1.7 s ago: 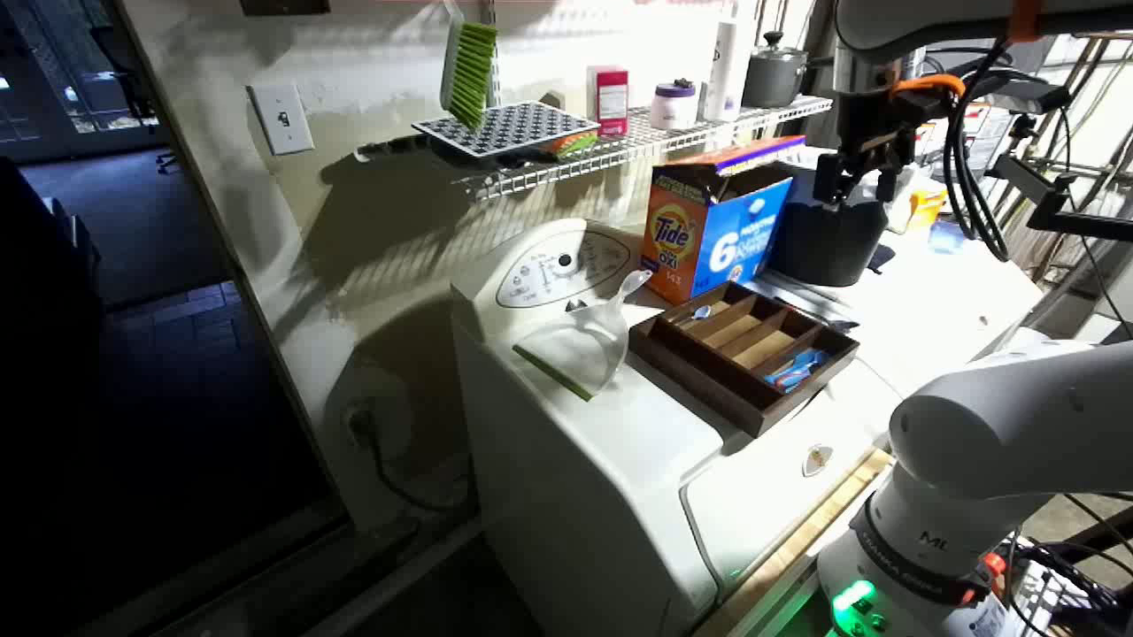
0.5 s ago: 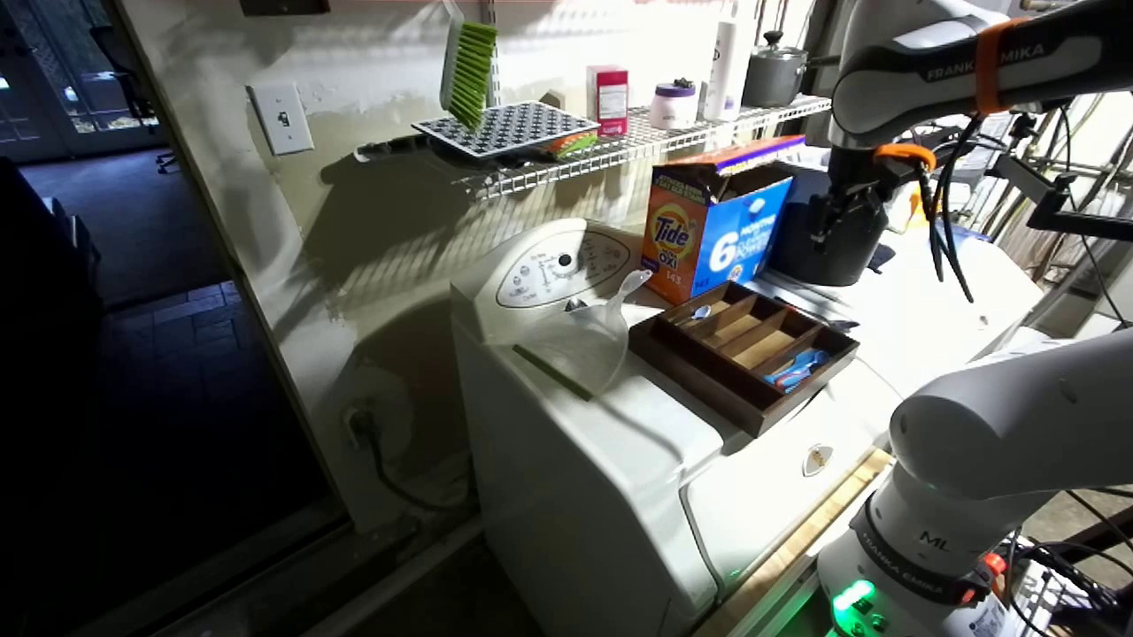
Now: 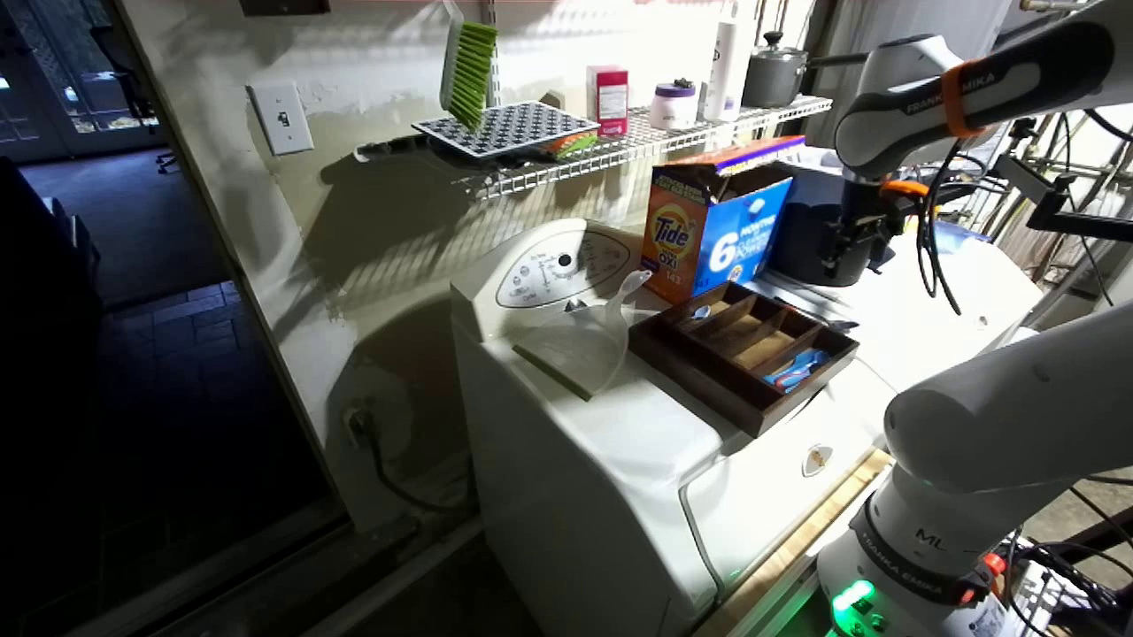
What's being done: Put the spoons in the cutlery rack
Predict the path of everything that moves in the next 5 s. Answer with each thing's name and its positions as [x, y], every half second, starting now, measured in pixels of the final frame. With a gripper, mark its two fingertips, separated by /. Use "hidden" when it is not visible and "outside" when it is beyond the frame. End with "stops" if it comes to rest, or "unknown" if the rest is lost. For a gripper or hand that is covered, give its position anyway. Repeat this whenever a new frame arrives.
gripper: [874, 259]/[833, 275] [874, 266]/[833, 282] [868, 269]/[829, 285] [859, 281]/[825, 295] [854, 290]/[822, 301] [849, 299]/[817, 309] [856, 304]/[823, 312] [843, 309]/[810, 315] [844, 312]/[810, 317] [841, 314]/[809, 319] [831, 316]/[806, 319]

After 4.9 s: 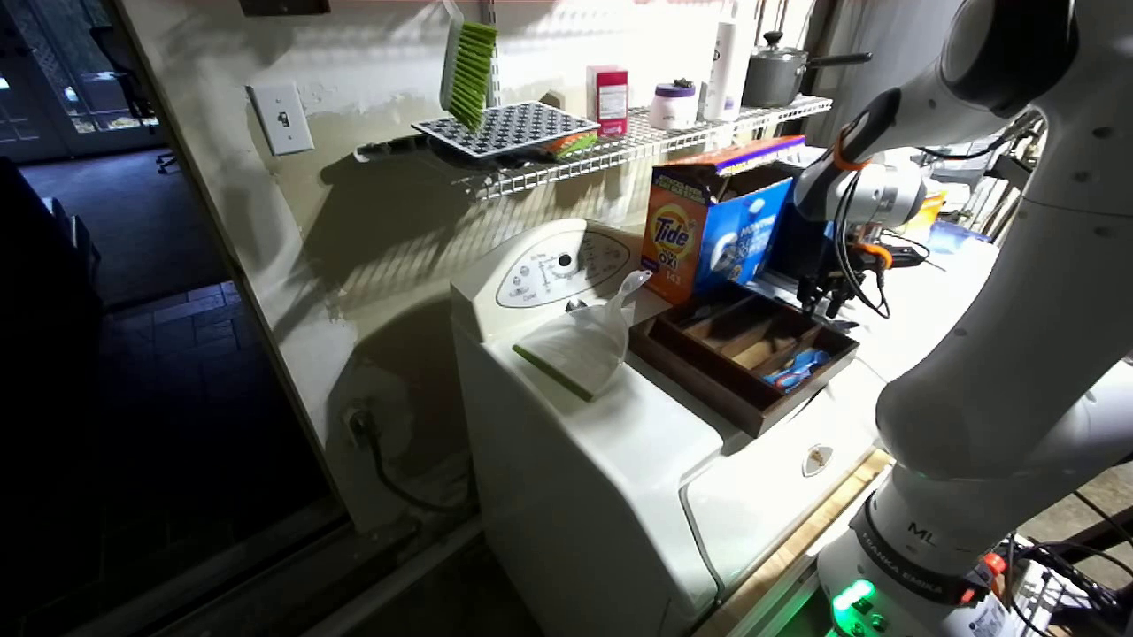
orange plastic spoon: hidden hidden hidden hidden hidden hidden [809, 318] [813, 311] [818, 299] stops
gripper: [831, 317]/[808, 321] [828, 313]/[806, 317] [825, 314]/[803, 317] [815, 319]/[800, 320] [817, 322]/[802, 323] [819, 323]/[802, 324] [813, 324]/[807, 325] [816, 312]/[810, 312] [817, 297]/[811, 298] [830, 285]/[823, 285] [833, 288]/[825, 287]

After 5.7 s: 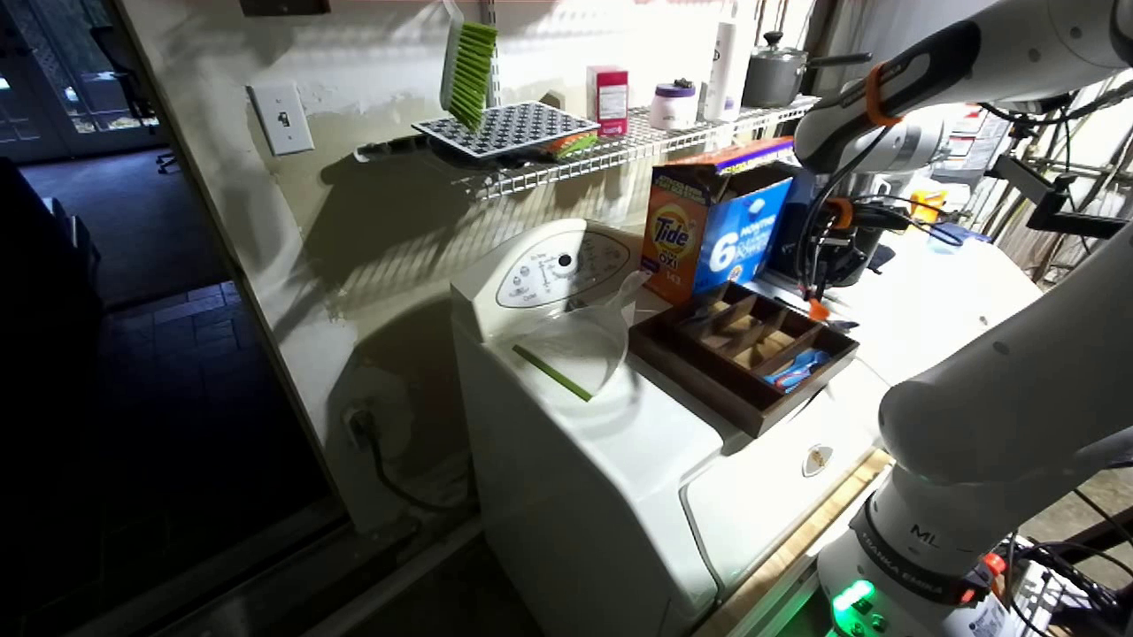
orange plastic spoon: [816, 301] [807, 310] [799, 315] [792, 318] [781, 325] [776, 333] [773, 339] [770, 344] [767, 350] stops
gripper: [817, 301]/[808, 300] [811, 315]/[801, 314] [807, 323]/[797, 322] [802, 322]/[792, 320] [786, 329]/[777, 327] [784, 338]/[775, 336] [785, 341]/[776, 339] [782, 342]/[774, 340] [791, 340]/[763, 332] [811, 319]/[763, 306] [828, 300]/[779, 291]

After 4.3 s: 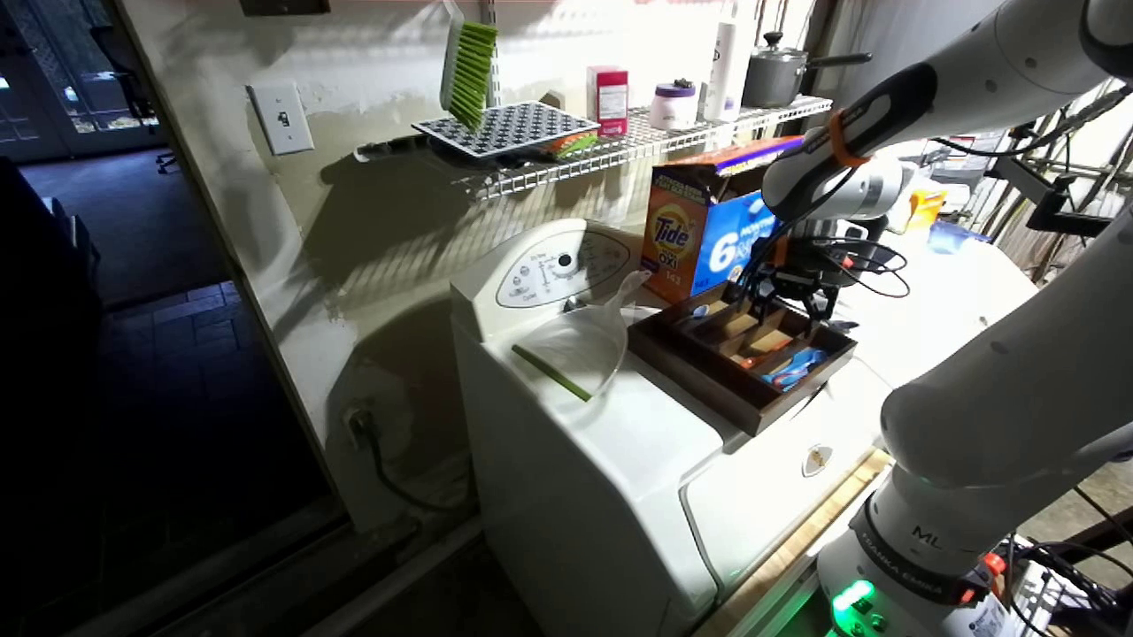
gripper: [806, 335]/[764, 325] [817, 306]/[768, 294] [842, 293]/[794, 291] [857, 278]/[818, 284] [858, 286]/[826, 297] [844, 294]/[816, 307] [833, 303]/[808, 316] [828, 312]/[812, 321] [820, 315]/[817, 316] stops

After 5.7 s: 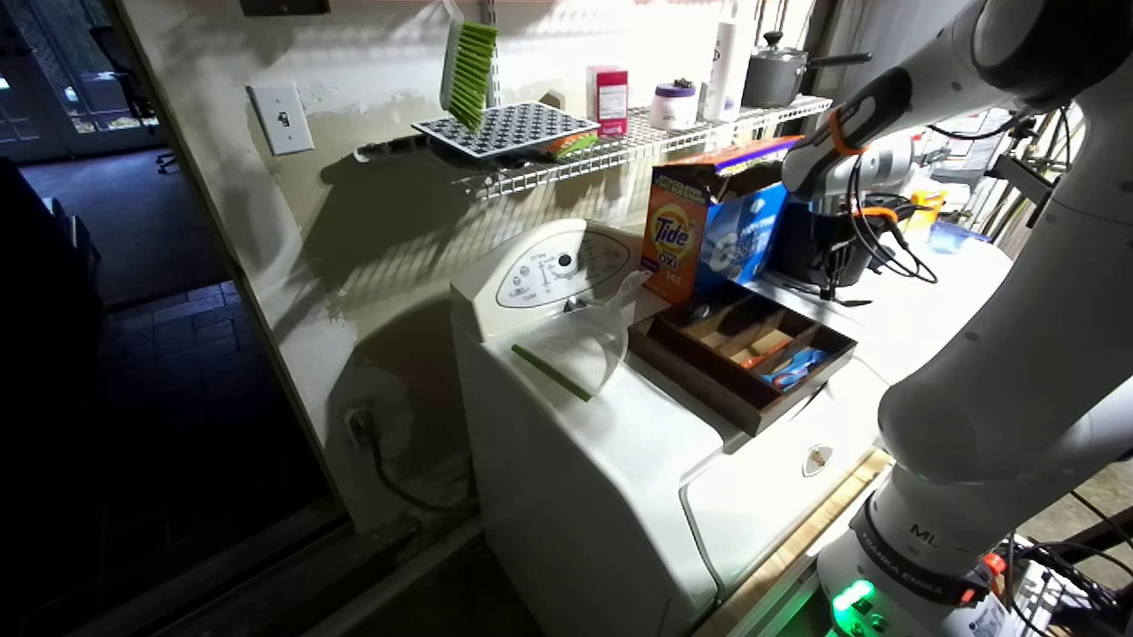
metal spoon: [832, 296] [828, 291] [817, 290] [795, 296] [774, 304] [757, 313] [750, 318] [742, 323] [734, 325] stops
gripper: [829, 297]/[828, 299] [829, 293]/[827, 294] [821, 288]/[818, 289] [797, 296]/[793, 296] [778, 302]/[774, 302] [762, 307]/[758, 307] [757, 317]/[753, 317] [750, 322]/[746, 322] [742, 323]/[739, 323] stops

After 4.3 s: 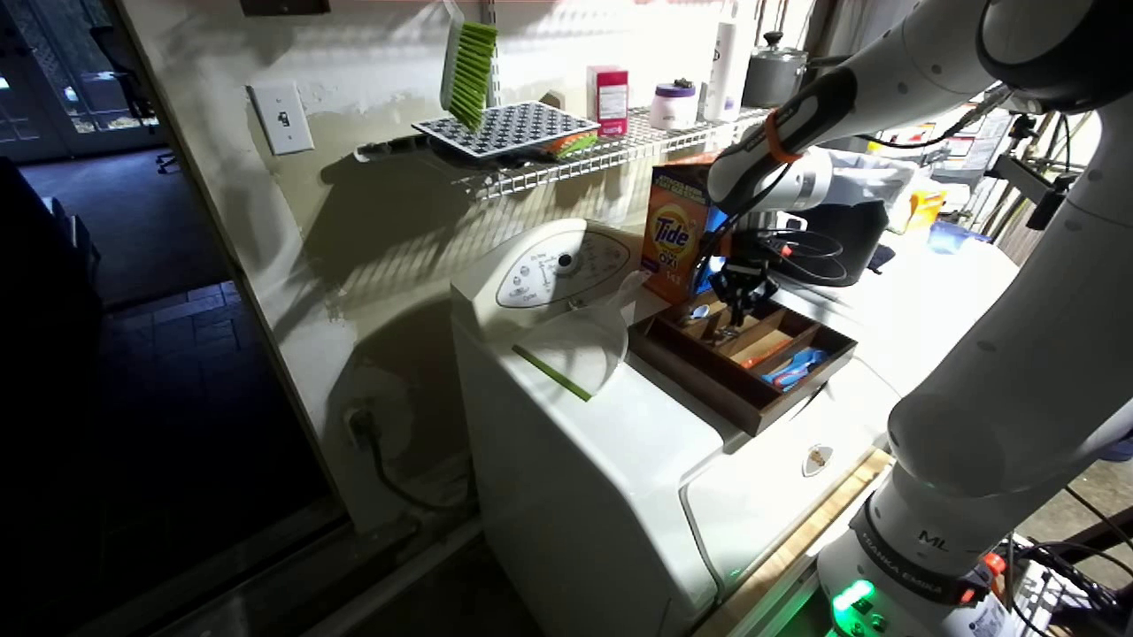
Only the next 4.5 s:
gripper: [740, 325]/[736, 325] [736, 327]/[733, 327] [737, 327]/[724, 324] [749, 330]/[723, 324] [751, 323]/[725, 314] [746, 317]/[736, 314] [742, 310]/[739, 309] [763, 297]/[734, 294] [796, 277]/[752, 280] [806, 263]/[764, 270]

